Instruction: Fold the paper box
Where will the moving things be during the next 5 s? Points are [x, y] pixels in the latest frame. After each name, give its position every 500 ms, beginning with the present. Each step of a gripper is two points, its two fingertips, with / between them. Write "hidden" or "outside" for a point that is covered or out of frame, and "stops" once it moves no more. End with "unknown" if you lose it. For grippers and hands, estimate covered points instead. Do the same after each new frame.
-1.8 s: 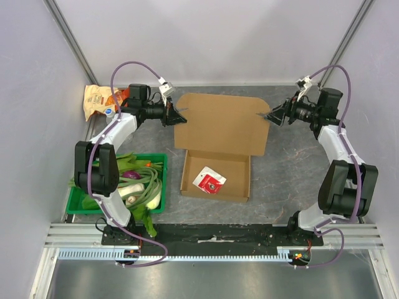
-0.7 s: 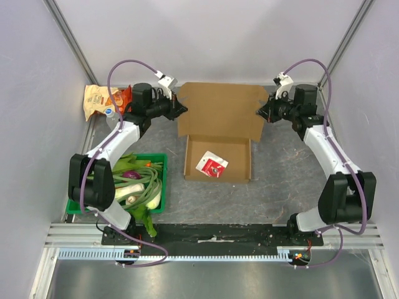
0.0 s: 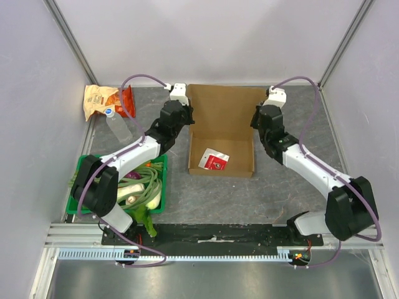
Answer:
brown cardboard box: [224, 130] [227, 139] [226, 144] [225, 148] [224, 151] [222, 151] [221, 151] [223, 151] [222, 152] [221, 162] [226, 164]
robot's left gripper: [192, 108]/[192, 108] [193, 118]/[193, 118] [193, 122]/[193, 122] [193, 125]/[193, 125] [190, 129]/[190, 129] [190, 130]/[190, 130] [190, 130]/[190, 130] [191, 130]/[191, 130] [190, 131]/[191, 131] [179, 152]/[191, 155] [197, 155]/[205, 160]
robot's right gripper: [258, 112]/[258, 112] [259, 123]/[259, 123] [259, 128]/[259, 128] [258, 132]/[258, 132] [252, 144]/[266, 145] [256, 150]/[275, 147] [228, 135]/[240, 121] [221, 120]/[232, 102] [216, 128]/[219, 121] [218, 146]/[219, 142] [215, 184]/[226, 172]

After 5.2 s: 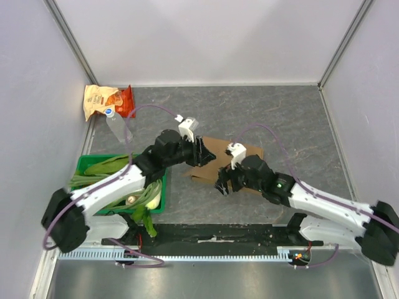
brown cardboard box: [228, 165] [234, 173] [234, 173] [231, 176] [229, 178] [226, 176] [225, 166] [229, 153] stops
robot's left gripper: [208, 154]/[215, 156] [206, 161]/[213, 163] [194, 160]/[201, 160] [200, 173]/[202, 173] [196, 174]/[203, 174] [187, 165]/[197, 165] [193, 162]/[199, 161] [189, 152]/[200, 151] [196, 171]/[206, 170] [202, 177]/[209, 175] [190, 163]/[200, 163]
robot's right gripper: [214, 185]/[227, 176] [226, 182]/[242, 176] [259, 166]/[279, 170] [251, 179]/[269, 184] [248, 177]/[264, 182] [247, 174]/[260, 177] [245, 162]/[254, 166] [253, 151]/[270, 156] [254, 169]/[267, 172] [246, 172]/[257, 175] [253, 162]/[269, 167]

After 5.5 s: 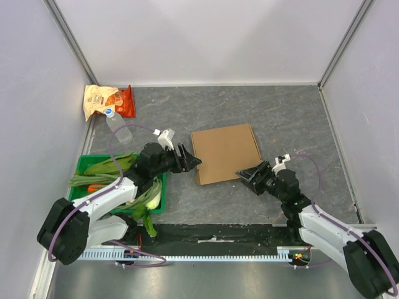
brown cardboard box: [226, 154] [226, 152] [225, 149] [225, 149] [225, 147] [225, 143] [226, 142] [227, 141] [229, 142] [229, 139] [228, 132]
robot's left gripper: [190, 161]/[200, 161] [188, 161]/[198, 160] [180, 157]/[192, 154] [185, 160]/[195, 156] [186, 160]/[195, 156] [187, 163]/[195, 156] [194, 158]/[199, 147] [190, 157]/[198, 147] [178, 143]/[191, 142] [180, 138]/[194, 141] [182, 133]/[196, 138]
robot's right gripper: [237, 172]/[242, 180] [238, 166]/[238, 166] [237, 164]/[240, 170] [235, 168]/[238, 175] [236, 166]/[237, 169] [238, 160]/[238, 160] [239, 159]/[239, 159] [238, 150]/[238, 150] [240, 139]/[240, 139] [237, 134]/[237, 134] [239, 121]/[239, 121]

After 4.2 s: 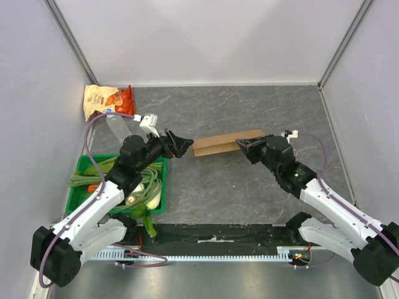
brown cardboard box: [229, 143] [229, 135] [227, 130] [227, 128] [226, 125] [228, 124] stops
robot's left gripper: [179, 139]/[192, 140] [180, 138]/[194, 142] [183, 133]/[197, 137] [183, 124]/[200, 128] [182, 122]/[199, 125] [182, 113]/[197, 116] [187, 120]/[198, 121] [190, 116]/[198, 117] [192, 117]/[199, 118] [195, 118]/[196, 118] [198, 119]/[198, 119]
robot's right gripper: [238, 140]/[238, 140] [239, 126]/[239, 126] [239, 117]/[239, 117] [238, 109]/[239, 114] [236, 99]/[241, 117] [255, 104]/[273, 103] [274, 112]/[284, 108] [266, 110]/[272, 105] [266, 105]/[271, 102] [259, 104]/[259, 104] [262, 106]/[262, 106]

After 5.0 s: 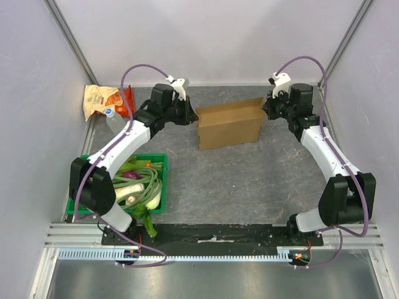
brown cardboard box: [230, 123] [234, 124] [234, 124] [234, 124] [235, 124] [236, 124] [239, 128] [239, 129] [240, 129] stops
robot's left gripper: [198, 119]/[198, 119] [202, 119]/[202, 119] [203, 118]/[203, 118] [203, 118]/[203, 118] [204, 118]/[204, 118] [205, 118]/[205, 118] [207, 120]/[207, 120] stops
robot's right gripper: [262, 107]/[262, 107] [267, 108]/[267, 108] [268, 108]/[268, 108] [268, 108]/[268, 108] [269, 109]/[269, 109] [265, 112]/[271, 110] [269, 114]/[274, 112] [272, 118]/[278, 117] [277, 119]/[277, 119] [276, 122]/[277, 122] [273, 112]/[279, 112]

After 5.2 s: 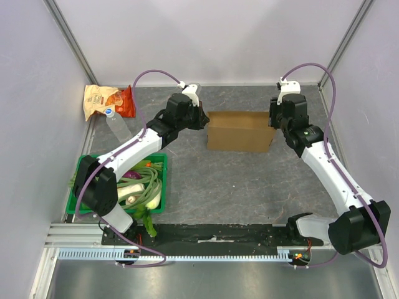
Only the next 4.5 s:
brown cardboard box: [241, 131] [242, 133] [241, 133] [242, 134] [242, 136] [241, 137] [241, 137] [242, 138] [241, 140] [240, 141]
robot's right gripper: [272, 114]/[280, 114] [280, 115]/[289, 114] [278, 120]/[278, 120] [279, 126]/[279, 126] [279, 125]/[279, 125] [277, 123]/[277, 123] [275, 123]/[280, 123] [274, 125]/[281, 125] [279, 126]/[279, 126] [277, 130]/[277, 130]

